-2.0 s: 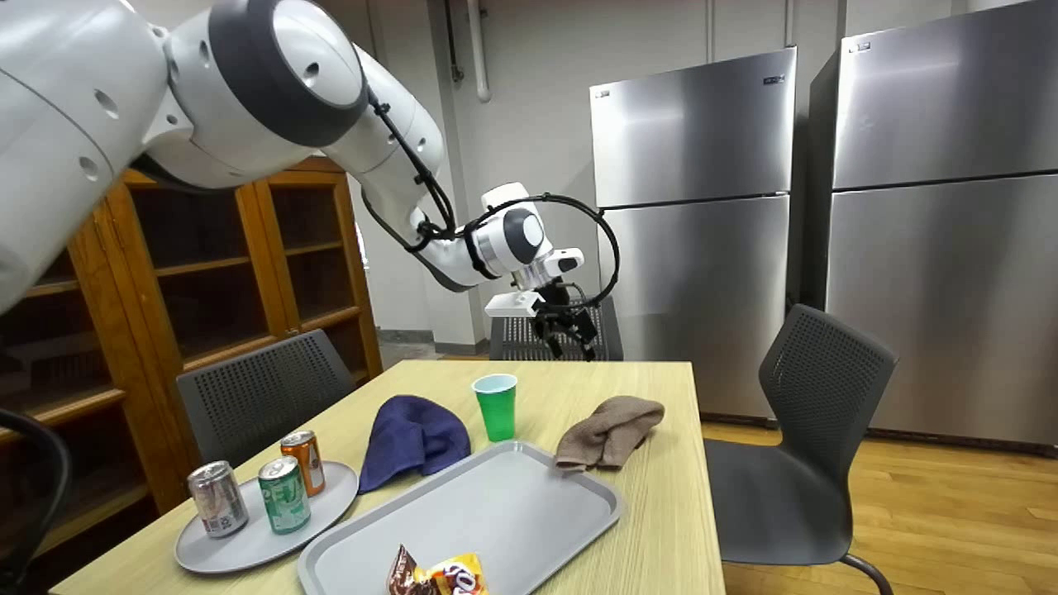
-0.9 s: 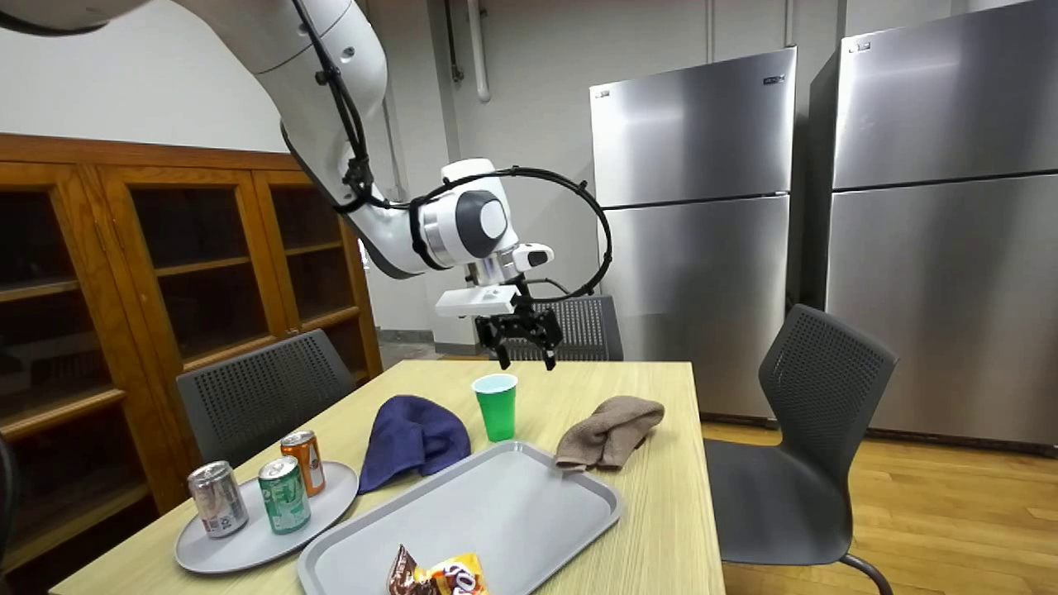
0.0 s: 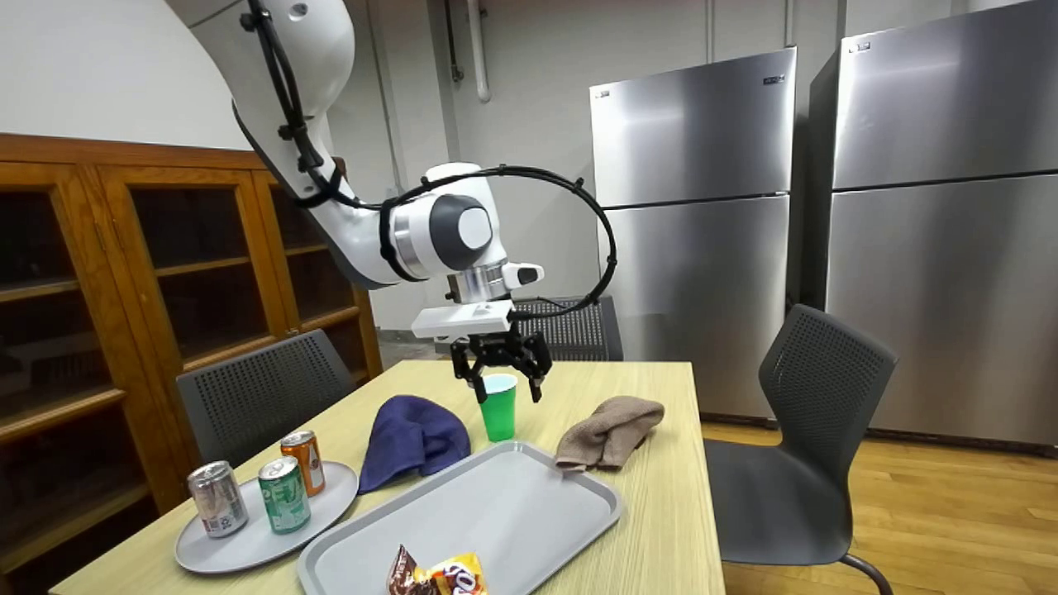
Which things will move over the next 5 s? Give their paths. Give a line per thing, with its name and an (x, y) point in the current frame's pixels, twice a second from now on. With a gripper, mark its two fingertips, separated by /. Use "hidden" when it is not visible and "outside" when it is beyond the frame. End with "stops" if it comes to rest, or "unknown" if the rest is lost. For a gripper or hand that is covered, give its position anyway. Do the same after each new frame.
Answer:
crumpled chip bag: (438, 583) (438, 583) (438, 583) (438, 583) (438, 583) (438, 583) (438, 583) (438, 583) (438, 583) (443, 580) (462, 558)
gripper: (537, 399)/(486, 402) (509, 424)/(457, 423) (482, 457)/(439, 449) (465, 505)/(430, 487) (457, 550)/(427, 522) outside/(417, 561) outside/(420, 573) outside/(430, 570) outside/(439, 582) (447, 591)/(447, 591) (467, 564)/(467, 564)

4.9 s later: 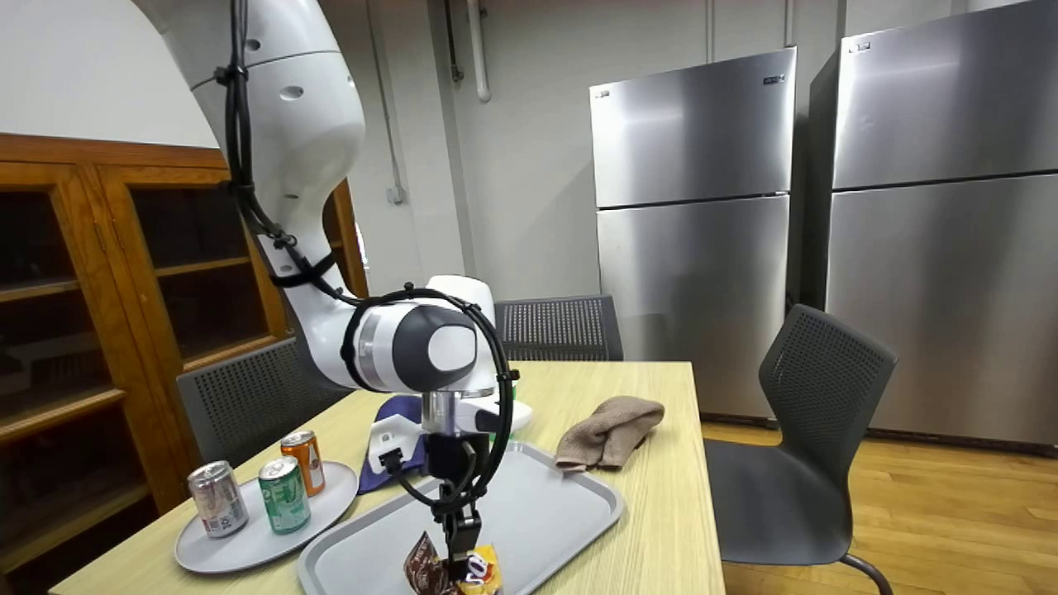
crumpled chip bag: (453, 572) (486, 518) (521, 475) (564, 451) (611, 454) (641, 462) (654, 469) (660, 476) (665, 482) stops
gripper: (458, 577)/(458, 577) (492, 517)/(492, 516) (522, 462)/(522, 462) (567, 444)/(567, 444) (616, 450)/(615, 450) (646, 458)/(646, 458) (660, 458)/(660, 458) (663, 462)/(662, 462) (671, 452)/(654, 445) (661, 407)/(626, 397) (617, 377)/(581, 373)

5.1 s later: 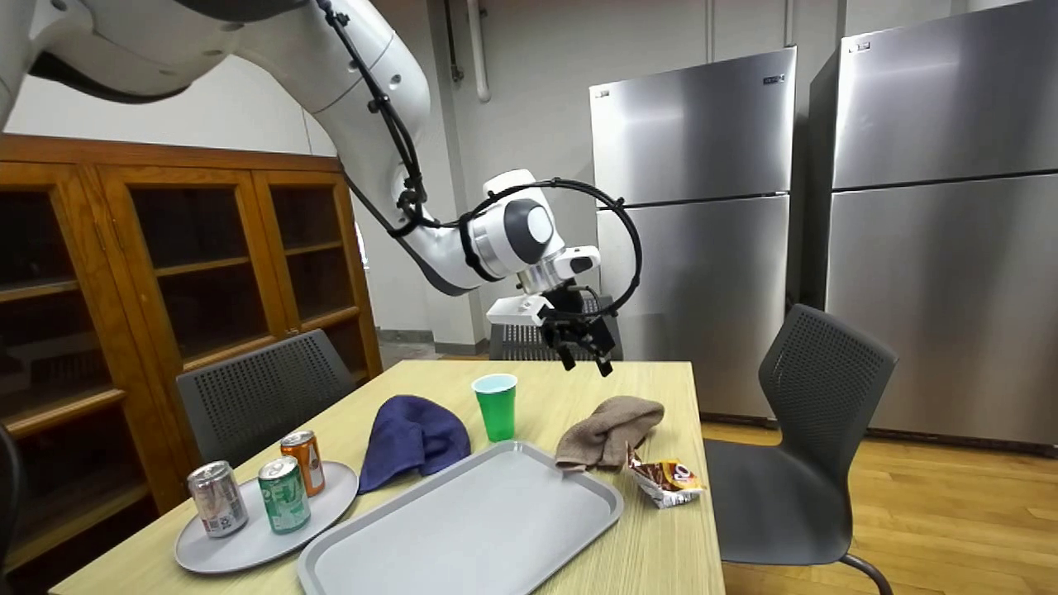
gripper: (610, 373)/(574, 370) (538, 351)/(503, 353) (465, 343)/(429, 347) (405, 348)/(367, 352) (360, 359)/(318, 366) (342, 382)/(297, 392) (334, 411)/(287, 421) (331, 430)/(283, 441) (329, 440)/(279, 452) (325, 446)/(284, 455) (323, 443)/(290, 451)

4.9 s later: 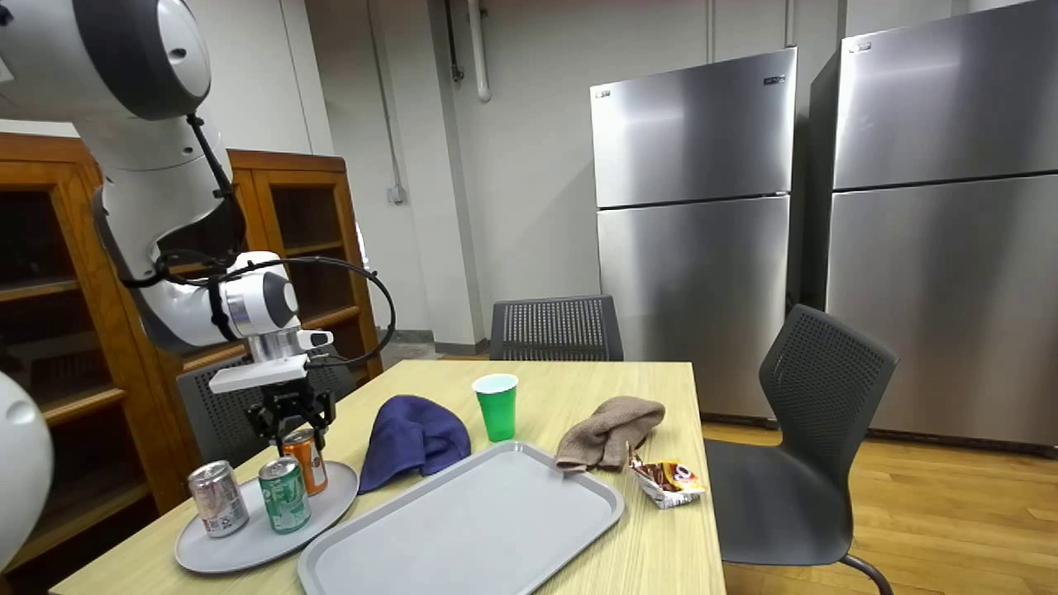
orange soda can: (304, 463) (321, 442) (337, 421) (358, 410) (383, 408) (407, 416) (440, 429) (478, 444) (503, 455) (520, 461) (522, 461)
gripper: (323, 446)/(289, 454) (329, 427)/(296, 434) (351, 406)/(320, 413) (373, 397)/(344, 402) (397, 394)/(370, 398) (418, 400)/(392, 403) (449, 416)/(423, 417) (494, 429)/(469, 428) (518, 448)/(493, 443) (532, 451)/(508, 444) (541, 444)/(509, 435)

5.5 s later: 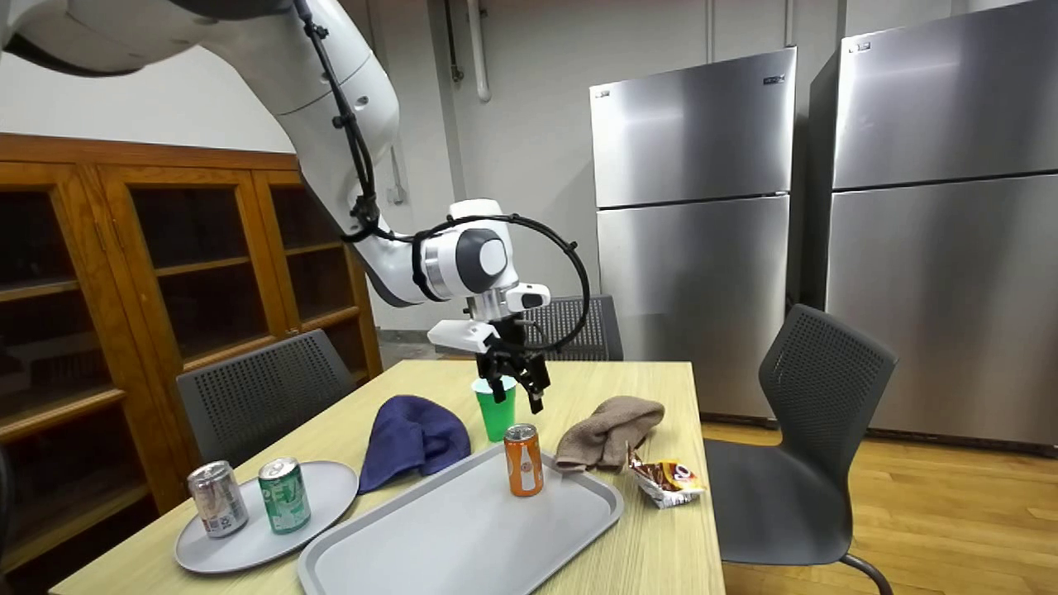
gripper: (538, 410)/(502, 401) (497, 381)/(461, 377) (436, 372)/(397, 372) (366, 379)/(323, 381) (317, 401)/(269, 406) (311, 426)/(259, 434) (313, 448)/(261, 455) (319, 464)/(268, 468) (318, 468)/(266, 472) (316, 472)/(264, 476) (312, 476)/(259, 480)

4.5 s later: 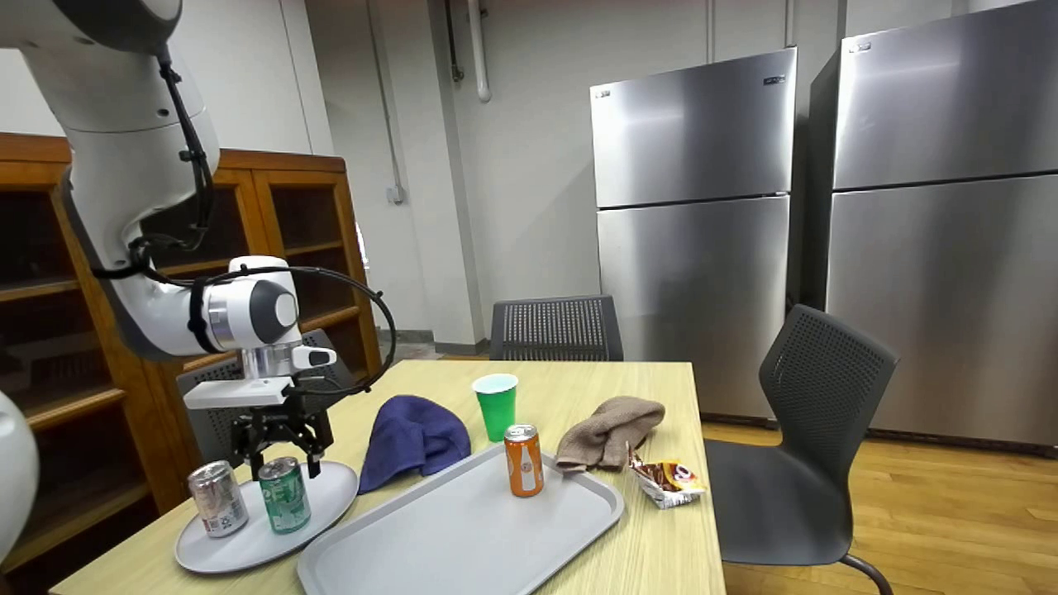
green soda can: (284, 496) (284, 496) (285, 496) (286, 493) (288, 476) (309, 437) (349, 426) (389, 437) (422, 454) (452, 473) (483, 496)
gripper: (316, 473)/(263, 477) (312, 476)/(258, 480) (309, 478)/(255, 483) (298, 485)/(262, 488) (300, 466)/(264, 469) (317, 429)/(285, 432) (356, 418)/(326, 420) (394, 426)/(365, 427) (426, 447)/(399, 445) (456, 467)/(430, 461) (487, 491)/(461, 481)

